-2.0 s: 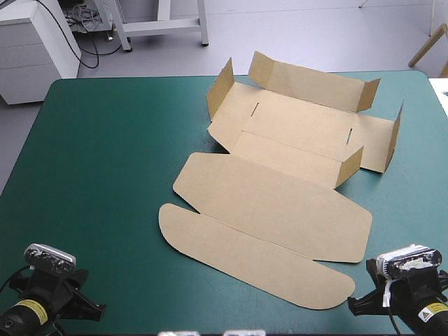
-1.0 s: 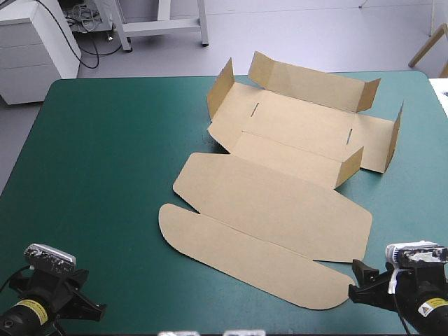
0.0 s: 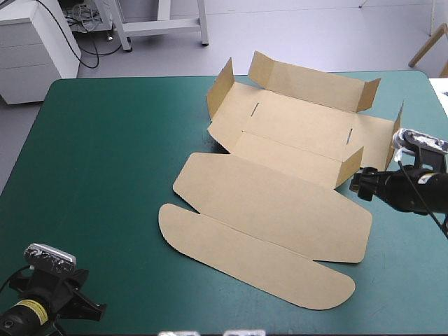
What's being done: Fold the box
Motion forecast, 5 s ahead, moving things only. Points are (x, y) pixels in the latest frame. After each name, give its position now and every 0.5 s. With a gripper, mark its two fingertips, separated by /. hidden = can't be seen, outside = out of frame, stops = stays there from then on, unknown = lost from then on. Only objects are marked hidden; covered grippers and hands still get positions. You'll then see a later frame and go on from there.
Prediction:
brown cardboard box: (283, 181) (283, 181) (283, 181) (285, 183) (286, 185) (293, 191) (289, 186) (276, 190) (257, 194) (249, 196) (245, 202)
left gripper: (82, 270)/(88, 272) (82, 270)/(88, 272) (82, 270)/(88, 272) (82, 269)/(88, 271) (82, 269)/(88, 271) (81, 265)/(87, 267) (78, 254)/(84, 256) (75, 250)/(81, 252) (77, 245)/(83, 248) (79, 241)/(85, 244) (81, 240)/(87, 243)
right gripper: (350, 188)/(356, 176) (342, 160)/(370, 161) (341, 164)/(365, 171) (344, 165)/(360, 170) (348, 165)/(355, 167) (349, 152)/(353, 151) (329, 135)/(332, 132) (292, 127)/(295, 123) (265, 125)/(266, 122) (252, 132)/(253, 128) (243, 140)/(243, 136)

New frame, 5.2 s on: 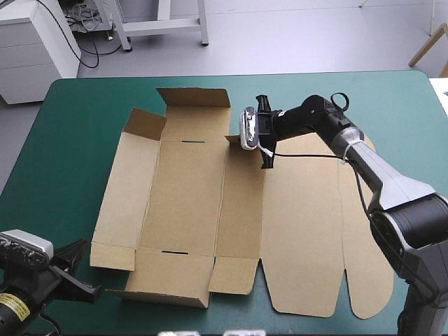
left gripper: (81, 240)/(87, 243) (84, 241)/(90, 244) (80, 239)/(86, 242) (77, 237)/(83, 240) (84, 233)/(90, 236) (96, 214)/(102, 217) (112, 189)/(117, 193) (122, 172)/(126, 177) (97, 170)/(99, 177) (75, 171)/(74, 179) (94, 184)/(88, 192)
right gripper: (239, 144)/(239, 139) (238, 145)/(237, 131) (257, 118)/(269, 100) (302, 114)/(325, 101) (324, 148)/(348, 136) (346, 189)/(371, 179) (367, 218)/(392, 210) (376, 225)/(402, 217) (377, 224)/(403, 216) stops

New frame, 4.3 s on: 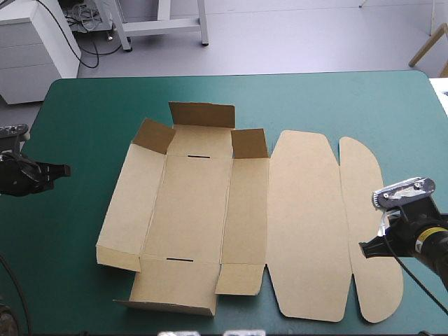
brown cardboard box: (251, 213) (251, 213) (251, 213) (251, 213) (251, 213) (253, 213) (253, 214) (253, 218) (245, 217) (246, 221) (248, 225)
left gripper: (68, 167)/(69, 174) (86, 179)/(83, 187) (105, 191)/(97, 200) (123, 210)/(113, 218) (137, 221)/(128, 227) (139, 221)/(134, 225) (139, 221)/(134, 224) (138, 211)/(134, 214) (146, 166)/(142, 164) (169, 157)/(166, 154) (191, 147)/(190, 143)
right gripper: (376, 223)/(402, 214) (376, 222)/(402, 214) (375, 221)/(401, 213) (375, 221)/(401, 212) (374, 220)/(400, 211) (374, 220)/(400, 211) (375, 220)/(401, 211) (377, 218)/(403, 209) (384, 207)/(411, 198) stops

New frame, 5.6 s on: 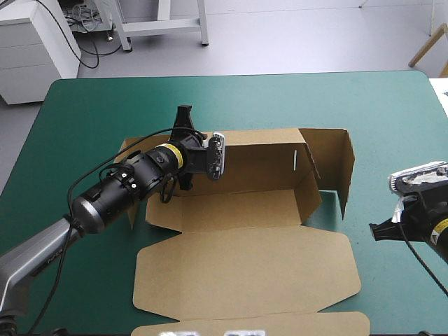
right gripper: (386, 207)/(413, 198) (387, 198)/(411, 190) (399, 125)/(407, 122) (352, 81)/(359, 78) (337, 95)/(346, 95) (322, 142)/(330, 139) (327, 153)/(336, 155) (324, 170)/(328, 167) (316, 190)/(320, 186) (310, 205)/(312, 201) (302, 208)/(305, 204)

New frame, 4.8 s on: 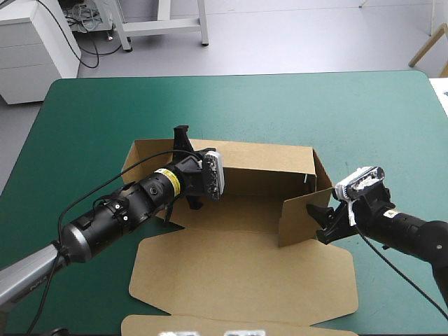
brown cardboard box: (239, 237) (239, 237) (239, 237) (240, 237) (252, 237) (261, 236) (262, 236) (262, 234) (263, 231) (264, 228) (264, 225)
left gripper: (215, 154)/(215, 149) (215, 155)/(215, 150) (215, 155)/(215, 150) (215, 167)/(215, 152) (206, 192)/(203, 159) (197, 217)/(190, 167) (187, 221)/(181, 165) (159, 200)/(157, 158) (117, 169)/(124, 149) (75, 139)/(91, 140) (64, 131)/(82, 138)
right gripper: (307, 209)/(309, 205) (295, 206)/(298, 202) (298, 196)/(303, 193) (302, 192)/(308, 189) (307, 183)/(313, 180) (310, 175)/(316, 172) (311, 174)/(316, 171) (312, 171)/(318, 168) (315, 165)/(321, 163) (318, 160)/(323, 158) (306, 147)/(311, 145)

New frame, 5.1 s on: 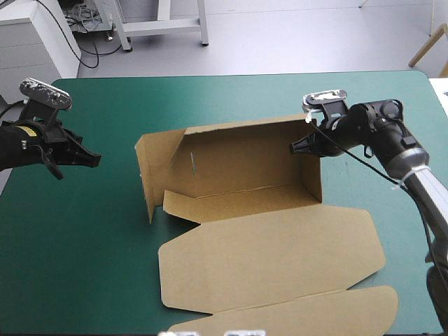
brown cardboard box: (263, 224) (265, 218) (264, 217) (263, 214) (262, 213) (265, 214) (271, 218) (283, 203) (297, 185) (309, 168) (304, 170)
left gripper: (64, 131)/(82, 139) (70, 132)/(87, 139) (70, 132)/(87, 139) (70, 132)/(87, 139) (70, 132)/(87, 139) (73, 131)/(89, 139) (80, 131)/(93, 137) (95, 138)/(103, 145) (111, 147)/(115, 155) (128, 156)/(128, 164) (147, 167)/(147, 173)
right gripper: (302, 144)/(308, 142) (294, 129)/(300, 128) (296, 123)/(307, 123) (308, 109)/(320, 110) (304, 123)/(316, 121) (291, 144)/(302, 141) (295, 144)/(302, 142) (322, 128)/(329, 126) (353, 108)/(361, 107) (381, 90)/(389, 90) (377, 92)/(384, 92)

